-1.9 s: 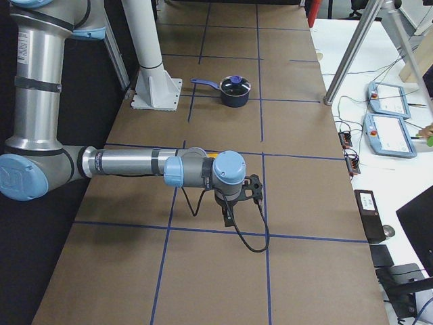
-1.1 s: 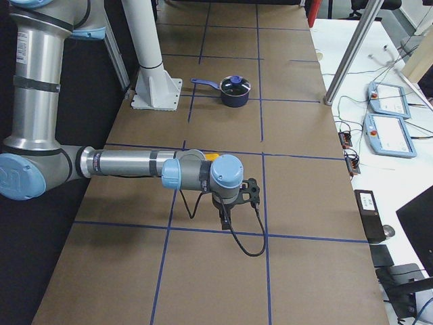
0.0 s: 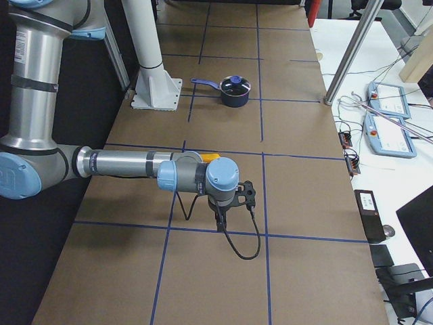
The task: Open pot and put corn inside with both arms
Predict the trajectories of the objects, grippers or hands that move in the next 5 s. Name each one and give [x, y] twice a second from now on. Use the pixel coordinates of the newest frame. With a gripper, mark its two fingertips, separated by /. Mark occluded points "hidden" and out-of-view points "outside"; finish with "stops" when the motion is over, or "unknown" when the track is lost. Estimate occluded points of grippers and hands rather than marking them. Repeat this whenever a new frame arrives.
glass pot lid with blue knob: [235, 84] [235, 84] [235, 84] [235, 84] [235, 84] [235, 84] [236, 82] [236, 78] [235, 73] [232, 62] [230, 60]
robot's left gripper: outside outside/[234, 0] [236, 19]/[236, 24] [232, 56]/[234, 63] [236, 71]/[239, 79] [234, 77]/[239, 86] [233, 78]/[237, 87] [233, 79]/[235, 85] [233, 61]/[235, 67] [229, 54]/[229, 60] [228, 57]/[228, 64]

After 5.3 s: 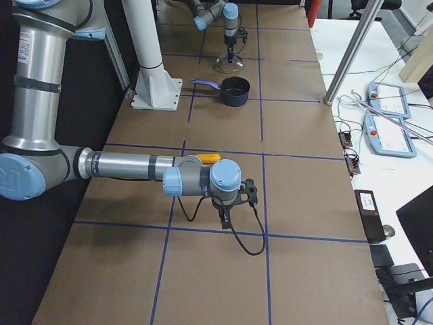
yellow corn cob: [207, 158] [207, 158] [207, 158] [207, 158] [207, 158] [207, 158] [213, 138] [219, 118] [229, 94] [233, 88] [235, 92]
robot's left gripper: [228, 59]/[228, 65] [229, 60]/[229, 67] [230, 49]/[229, 56] [230, 32]/[228, 39] [230, 29]/[229, 36] [230, 28]/[228, 35] [234, 18]/[231, 25] [237, 5]/[234, 10] [237, 2]/[234, 7] stops
robot's right gripper: [220, 199]/[224, 222] [224, 190]/[225, 212] [225, 170]/[224, 189] [217, 148]/[214, 164] [211, 149]/[208, 164] [209, 151]/[207, 164] [208, 153]/[208, 159] [219, 123]/[218, 129] [232, 89]/[231, 94] [235, 83]/[233, 87] [236, 82]/[234, 87]

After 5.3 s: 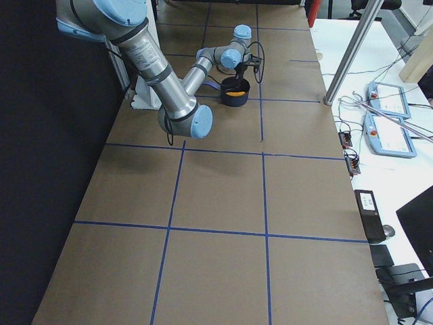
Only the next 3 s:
robot's right gripper: [238, 81]/[236, 89] [243, 95]/[240, 108] [238, 142]/[239, 160] [230, 197]/[233, 220] [223, 207]/[227, 232] stops

